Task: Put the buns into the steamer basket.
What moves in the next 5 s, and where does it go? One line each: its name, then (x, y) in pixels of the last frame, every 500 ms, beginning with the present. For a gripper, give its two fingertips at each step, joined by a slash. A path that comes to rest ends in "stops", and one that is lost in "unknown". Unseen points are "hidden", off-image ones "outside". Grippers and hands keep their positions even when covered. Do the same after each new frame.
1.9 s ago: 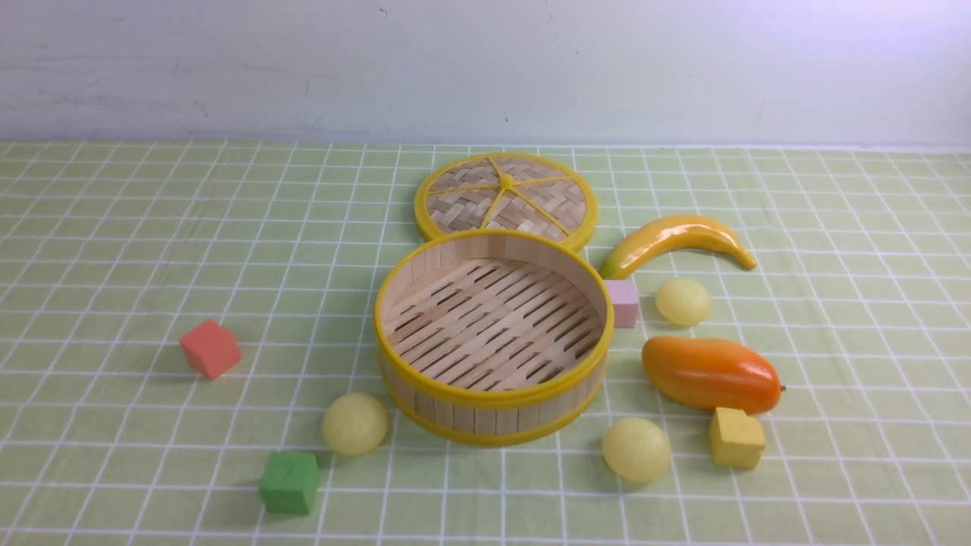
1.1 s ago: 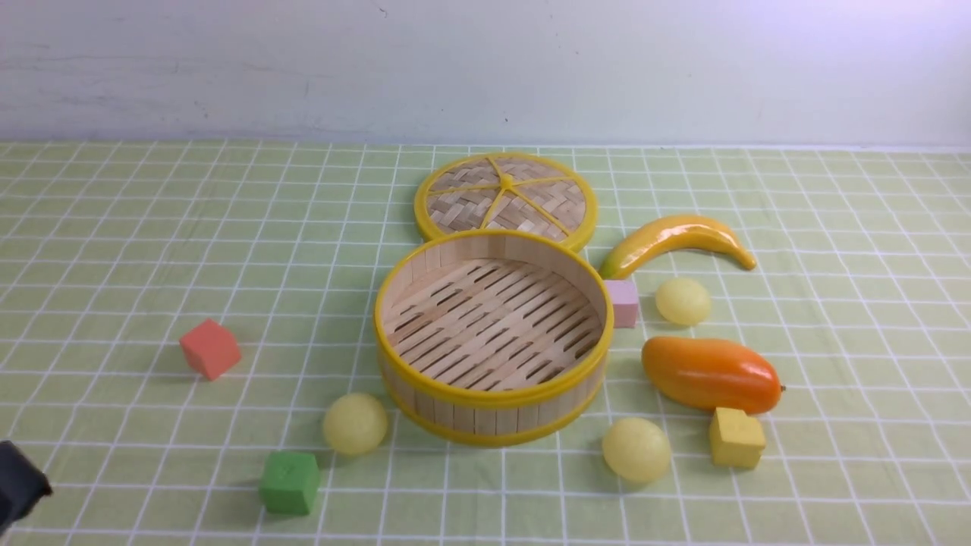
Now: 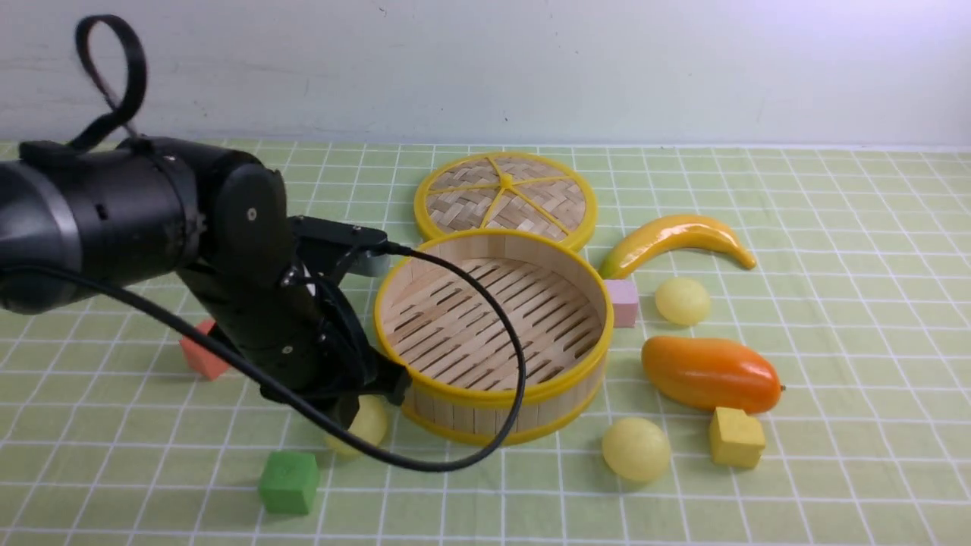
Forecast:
pale yellow bun: (355, 423) (354, 425) (354, 429) (409, 363) (432, 336) stops
robot's left gripper: (341, 413)/(352, 416) (356, 406)/(382, 416) (358, 403)/(358, 403) (439, 293)/(439, 293) (422, 283)/(465, 300) (404, 245)/(404, 245) (235, 400)/(235, 400) (178, 496)/(178, 496) stops
robot's right gripper: outside outside outside outside outside outside outside outside (819, 434)/(833, 433) (628, 434)/(663, 425) (620, 432)/(641, 426)

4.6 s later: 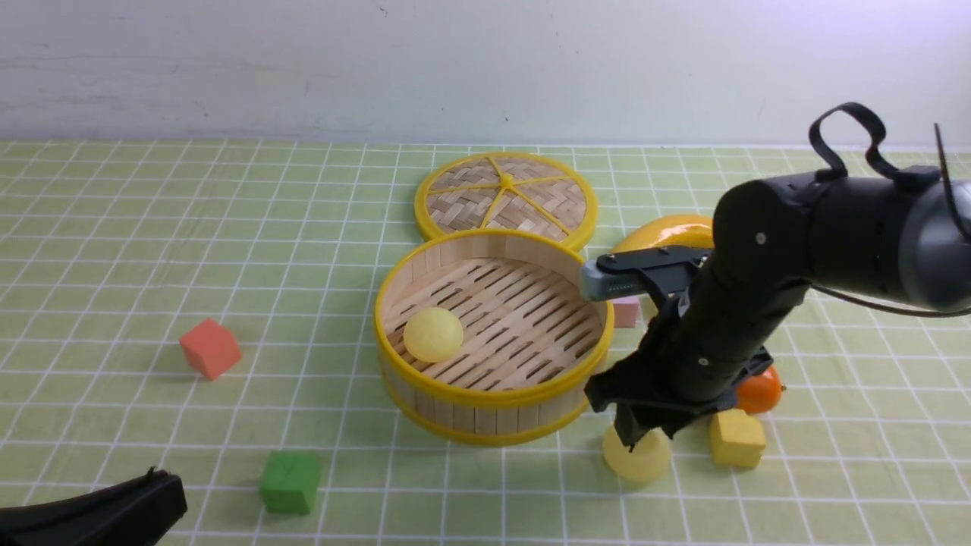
pale yellow bun: (636, 450) (640, 453) (565, 332) (531, 343) stops
pale yellow bun: (683, 300) hidden (683, 300) (683, 300) (683, 300) (682, 300) (676, 288) (625, 247) (479, 284) stops
robot's right gripper: (620, 435)/(658, 424) (628, 433)/(641, 429) (570, 298)/(572, 297) (519, 328)/(540, 323) (664, 255)/(708, 249) (676, 271)/(711, 272) (674, 288)/(696, 288) (606, 200)/(609, 200) (472, 277)/(488, 274) (550, 243)/(588, 236) (785, 360)/(785, 360)

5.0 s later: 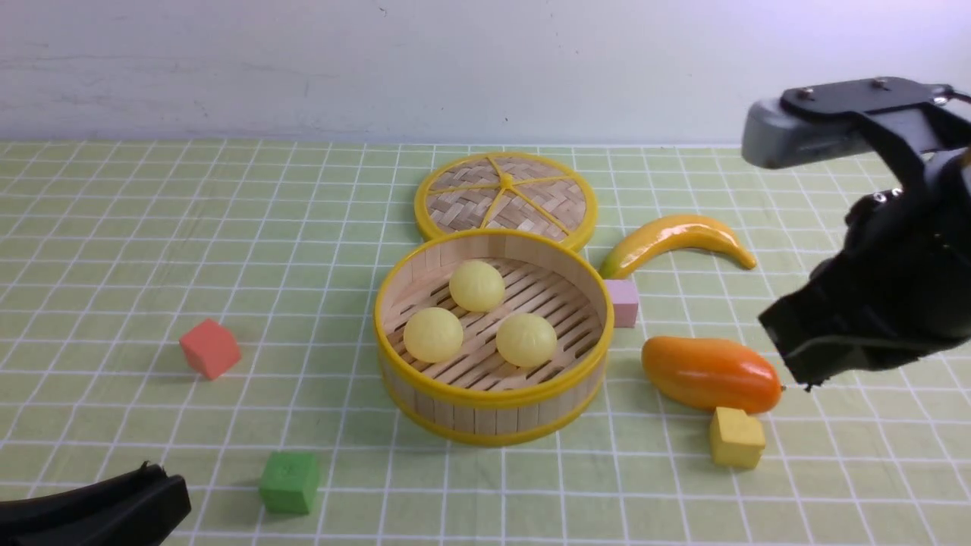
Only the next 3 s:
robot's left gripper: (164, 485)/(180, 494) (163, 487)/(181, 497) (162, 489)/(182, 500) (162, 489)/(182, 501) (38, 455)/(50, 456) outside outside
robot's right gripper: (785, 360)/(785, 360) (946, 417)/(946, 417) outside stops

